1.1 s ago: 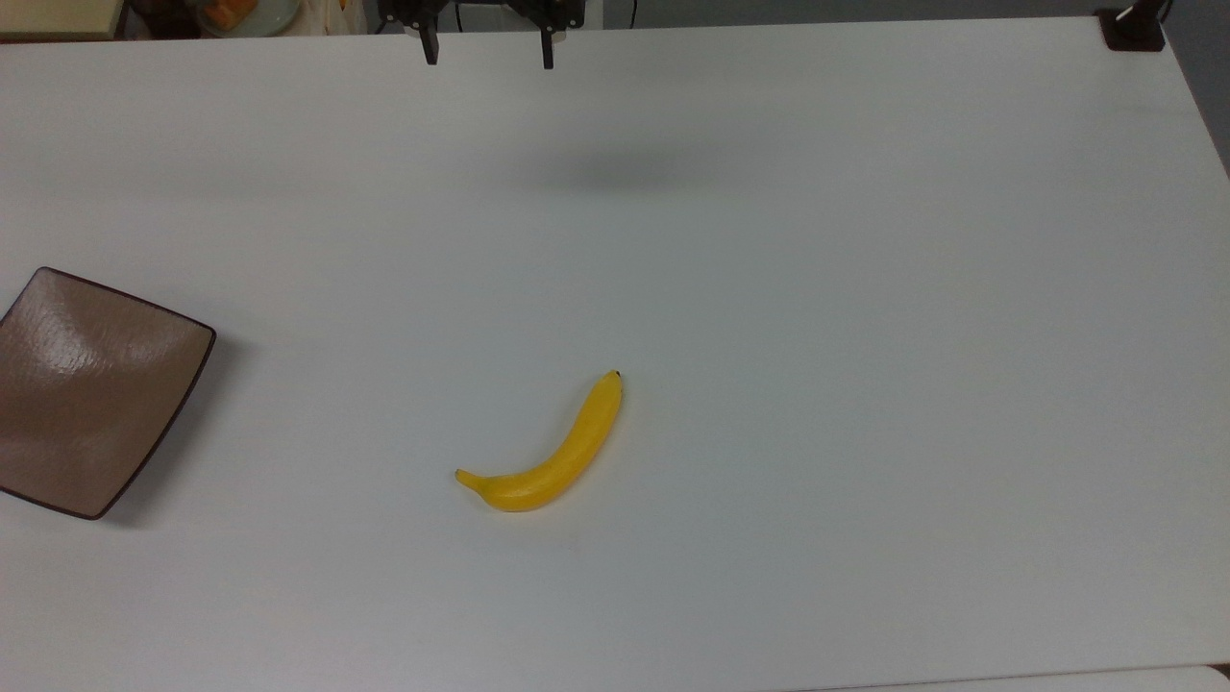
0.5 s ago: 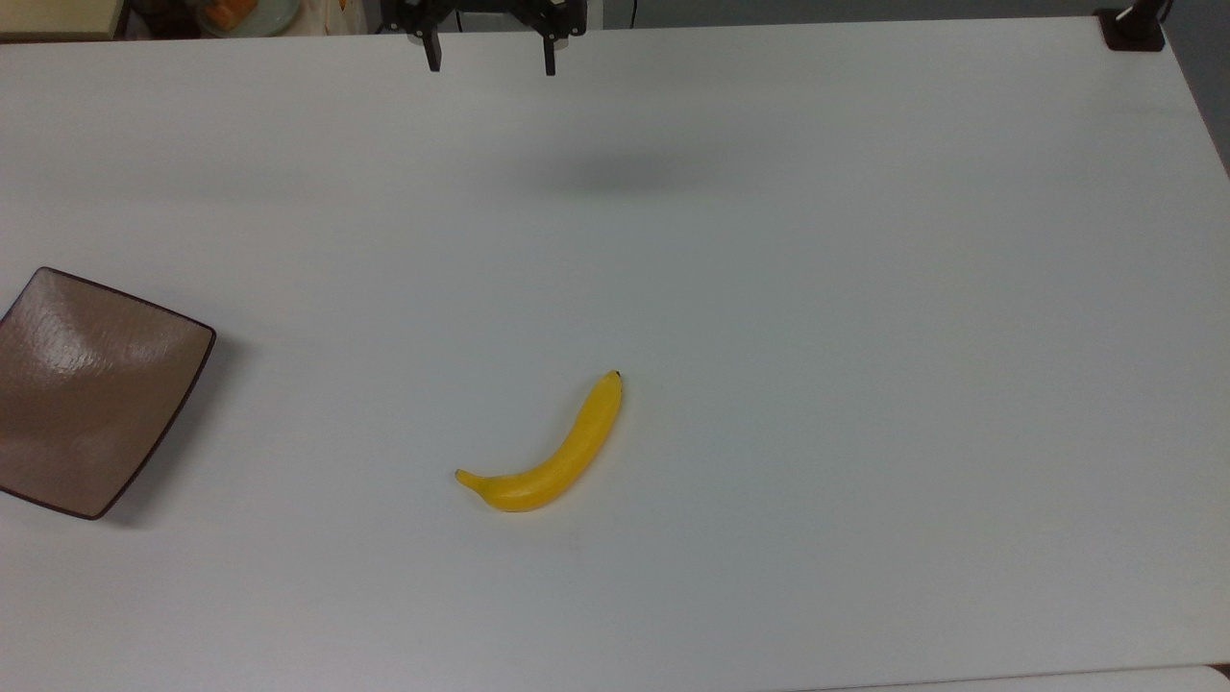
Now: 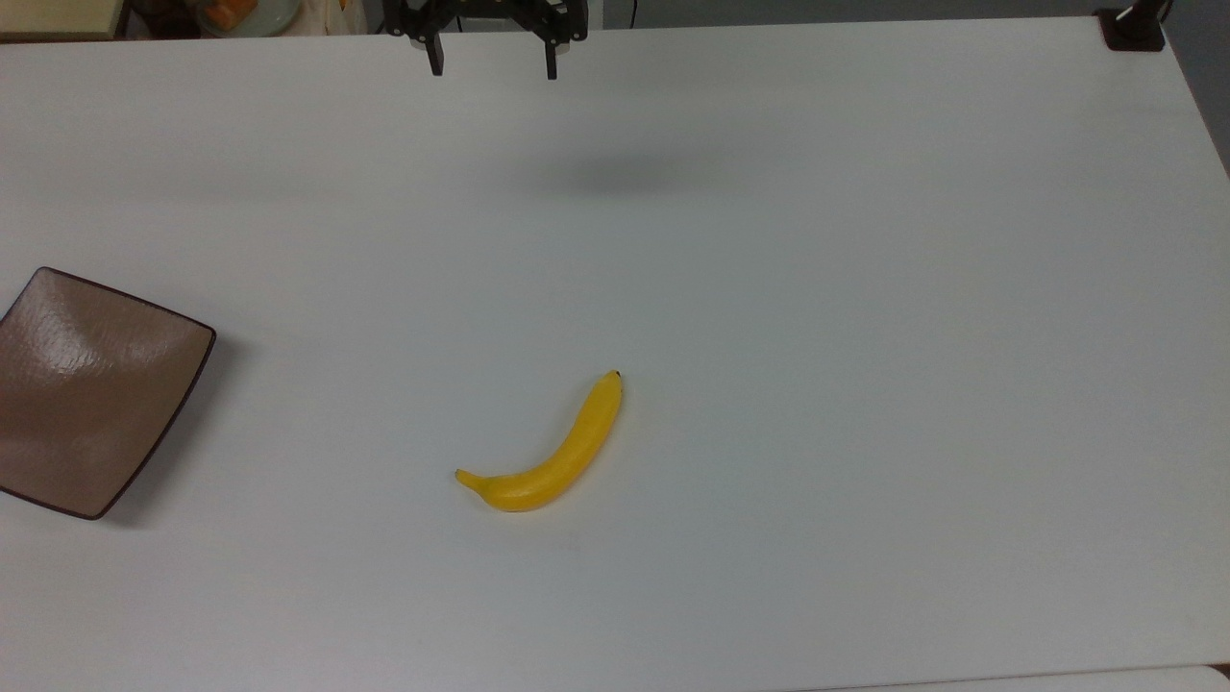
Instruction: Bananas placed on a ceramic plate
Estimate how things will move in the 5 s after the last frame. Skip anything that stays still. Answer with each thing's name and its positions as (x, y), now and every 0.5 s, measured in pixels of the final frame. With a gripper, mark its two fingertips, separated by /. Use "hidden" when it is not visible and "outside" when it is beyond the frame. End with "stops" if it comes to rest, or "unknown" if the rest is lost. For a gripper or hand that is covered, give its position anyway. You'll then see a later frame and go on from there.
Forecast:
yellow banana: (559, 461) (559, 461) (559, 461) (559, 461) (559, 461) (559, 461) (559, 461) (559, 461) (561, 463) (563, 469) (529, 464)
gripper: (442, 69)/(545, 73) (445, 86)/(545, 91) (498, 171)/(595, 189) (529, 265)/(612, 299) (538, 321)/(613, 363) (551, 361)/(619, 405) (574, 399)/(640, 440) (577, 411)/(644, 450) (556, 442)/(606, 476) (569, 461)/(590, 475) (548, 459)/(573, 470)

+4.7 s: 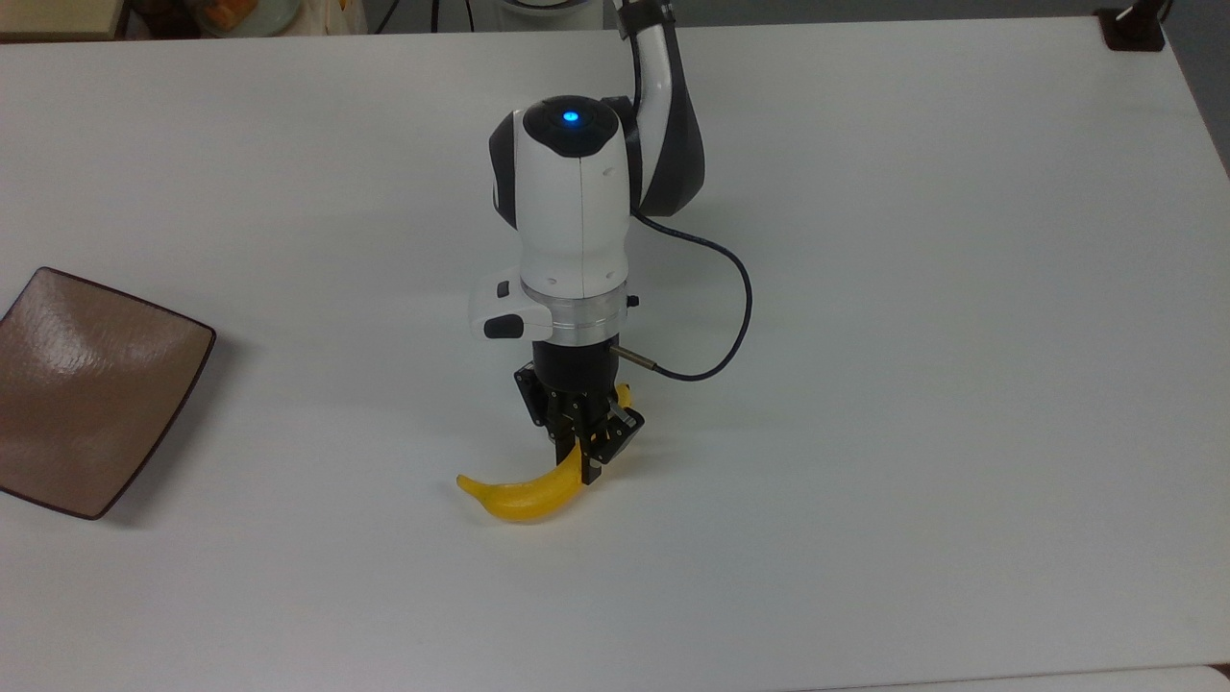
yellow banana: (561, 473) (505, 457) (428, 431) (321, 389) (216, 350) (126, 335) (79, 387) (104, 391) (81, 378) stops
gripper: (566, 465)/(588, 478) (524, 449)/(551, 459) (447, 413)/(476, 422) (347, 364)/(377, 374) (227, 329)/(258, 339) (125, 306)/(155, 318) (43, 317)/(104, 348) (57, 290)/(140, 337) (176, 201)/(267, 238) (364, 130)/(465, 147) (425, 103)/(524, 110)

